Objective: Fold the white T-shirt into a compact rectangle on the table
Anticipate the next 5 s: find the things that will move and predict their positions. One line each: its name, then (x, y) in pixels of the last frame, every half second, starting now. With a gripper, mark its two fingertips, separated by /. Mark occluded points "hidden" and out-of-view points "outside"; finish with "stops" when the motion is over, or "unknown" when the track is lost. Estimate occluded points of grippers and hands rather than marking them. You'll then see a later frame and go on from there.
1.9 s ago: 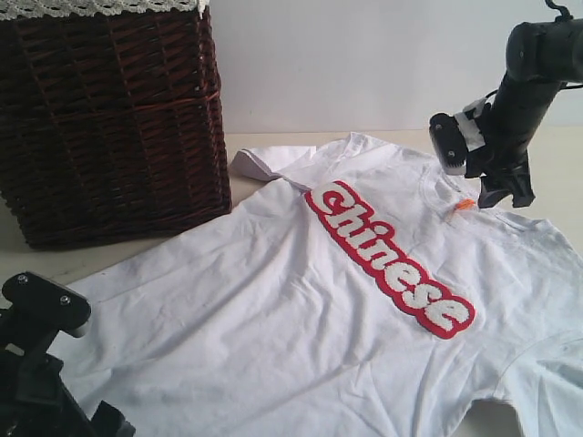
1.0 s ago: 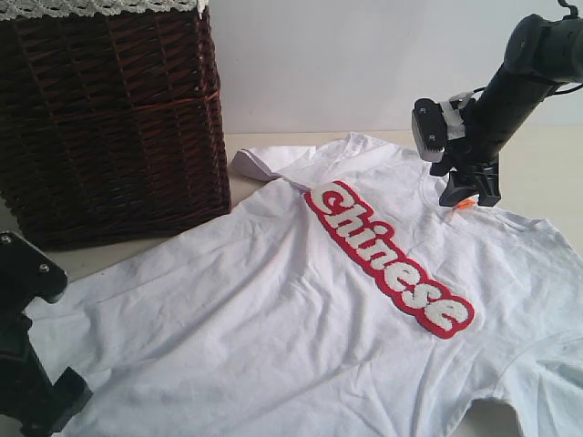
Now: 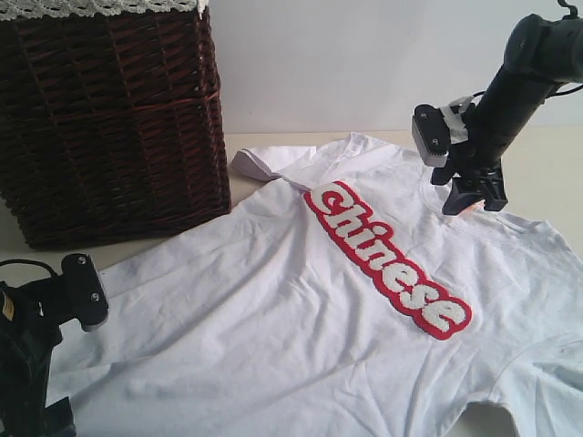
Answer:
left gripper: (44, 435)/(73, 428) (44, 435)/(73, 428) (44, 435)/(73, 428) (44, 435)/(73, 428) (44, 435)/(73, 428) (44, 435)/(73, 428) (44, 435)/(73, 428) (44, 435)/(73, 428) (38, 430)/(70, 419) (29, 419)/(66, 405) (30, 426)/(71, 409)
right gripper: (448, 213)/(494, 209) (501, 226)/(538, 212) (478, 201)/(516, 202) (463, 193)/(497, 197) (451, 195)/(485, 184) (447, 196)/(459, 174) (445, 178)/(460, 174) (431, 159)/(459, 172) (424, 156)/(451, 171) (426, 159)/(450, 172) (434, 179)/(459, 193)

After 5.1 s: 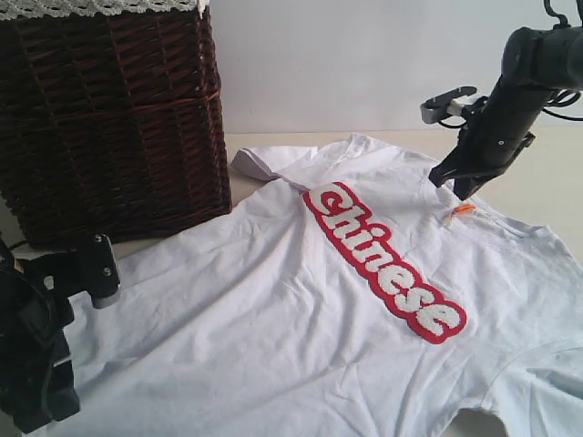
white T-shirt with red lettering: (331, 310) (331, 310) (332, 310) (336, 312) (336, 319) (320, 323) (304, 327) (291, 330) stops
left gripper: (31, 429)/(73, 411) (67, 422)/(98, 390) (83, 396)/(107, 360) (99, 365)/(114, 335) (110, 347)/(124, 324) (92, 362)/(104, 344) (74, 378)/(85, 363) (59, 384)/(69, 372) (51, 358)/(66, 337) (14, 346)/(38, 309) (0, 329)/(21, 285)
right gripper: (435, 184)/(462, 198) (435, 184)/(462, 198) (444, 201)/(478, 216) (458, 216)/(498, 228) (487, 254)/(528, 258) (485, 253)/(509, 250) (483, 253)/(491, 243) (483, 264)/(481, 251) (489, 326)/(510, 320) (490, 334)/(516, 332) (490, 333)/(516, 331)

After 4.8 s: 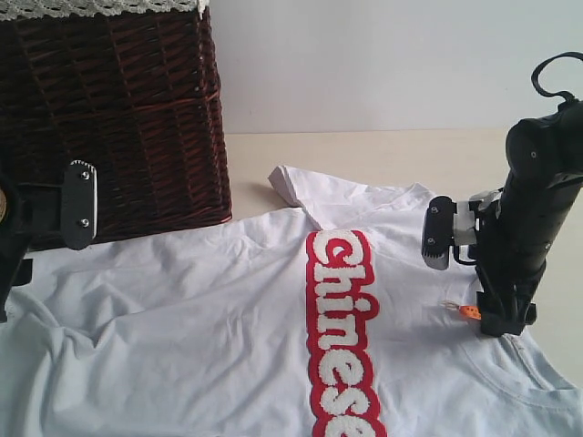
white T-shirt with red lettering: (288, 330) (288, 330) (288, 330) (284, 333) (280, 336) (279, 337) (279, 337) (279, 337) (279, 337) (282, 333) (288, 324)
left gripper: (0, 320)/(22, 282) (0, 342)/(20, 290) (9, 363)/(41, 314) (5, 367)/(22, 335) (1, 371)/(4, 356) (0, 373)/(0, 362) stops
right gripper: (490, 333)/(516, 331) (490, 333)/(516, 331) (490, 333)/(516, 331) (490, 333)/(516, 331) (490, 333)/(516, 331) (490, 333)/(516, 331) (490, 333)/(516, 331) (490, 333)/(516, 331) (489, 330)/(516, 332) (487, 316)/(516, 328) (486, 290)/(519, 323)

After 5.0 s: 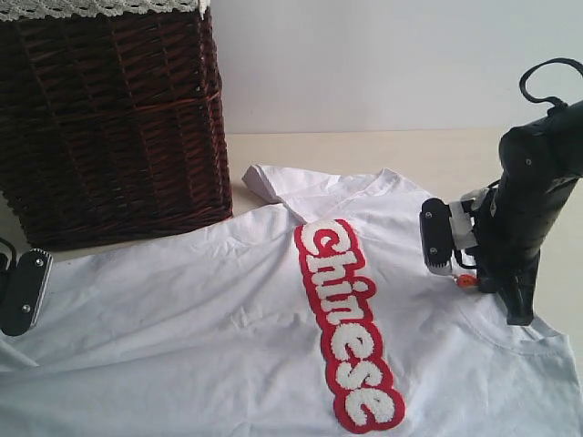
white T-shirt with red lettering: (288, 324) (288, 321) (288, 320) (288, 320) (288, 320) (287, 320) (286, 320) (286, 318) (286, 315) (290, 281) (295, 238)
left gripper: (0, 373)/(0, 362) (0, 373)/(0, 362) (0, 372)/(0, 361) (0, 370)/(0, 359) (0, 370)/(0, 359) (0, 370)/(0, 359) (0, 370)/(0, 359) (0, 354)/(1, 344) (0, 329)/(2, 320) outside outside
right gripper: (486, 290)/(519, 323) (483, 235)/(518, 277) (480, 214)/(515, 259) (478, 213)/(512, 258) (475, 212)/(508, 257) (473, 211)/(505, 256) (471, 210)/(501, 255) (471, 205)/(503, 251) (473, 199)/(508, 247) (502, 148)/(529, 181) (537, 86)/(553, 100)

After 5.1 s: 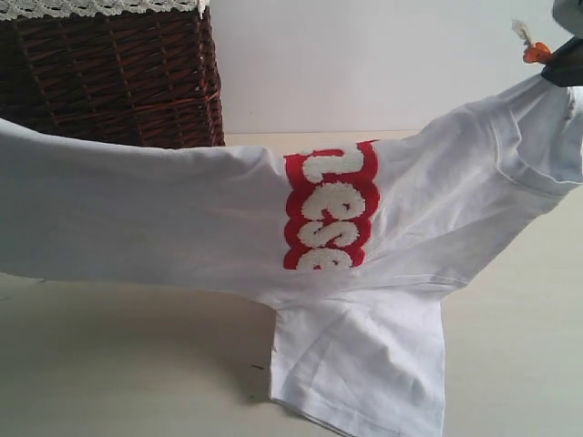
white T-shirt with red lettering: (296, 229) (305, 253) (297, 274) (289, 295) (282, 311) (281, 311) (281, 311) (278, 313) (266, 321) (255, 334) (255, 334)
left gripper: outside outside outside outside (2, 277)/(13, 242) outside (69, 270)/(84, 253) (122, 356)/(137, 339) (93, 381)/(124, 365) (144, 318)/(156, 303) (284, 435)/(310, 424)
right gripper: (544, 74)/(558, 84) outside outside outside (458, 176)/(469, 184) (455, 150)/(482, 150) (452, 142)/(490, 137) (434, 202)/(469, 204) (428, 215)/(462, 216) (427, 215)/(460, 215) (426, 212)/(457, 211)

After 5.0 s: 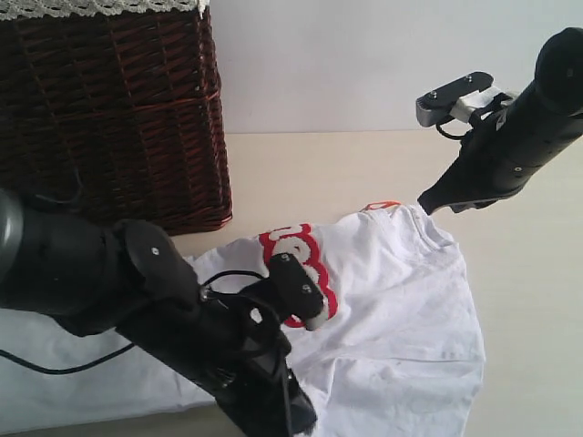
white T-shirt with red lettering: (255, 334) (269, 336) stops
left gripper: (284, 435)/(310, 424) (340, 435)/(364, 435) (283, 435)/(321, 411) (344, 435)/(380, 435) (392, 435)/(424, 435) outside outside outside outside outside outside
right gripper: (426, 212)/(457, 211) (426, 212)/(457, 211) (427, 214)/(457, 213) (428, 216)/(458, 214) (431, 213)/(460, 212) (438, 185)/(461, 186) (415, 209)/(448, 228) (414, 202)/(446, 223) (413, 198)/(445, 220) stops

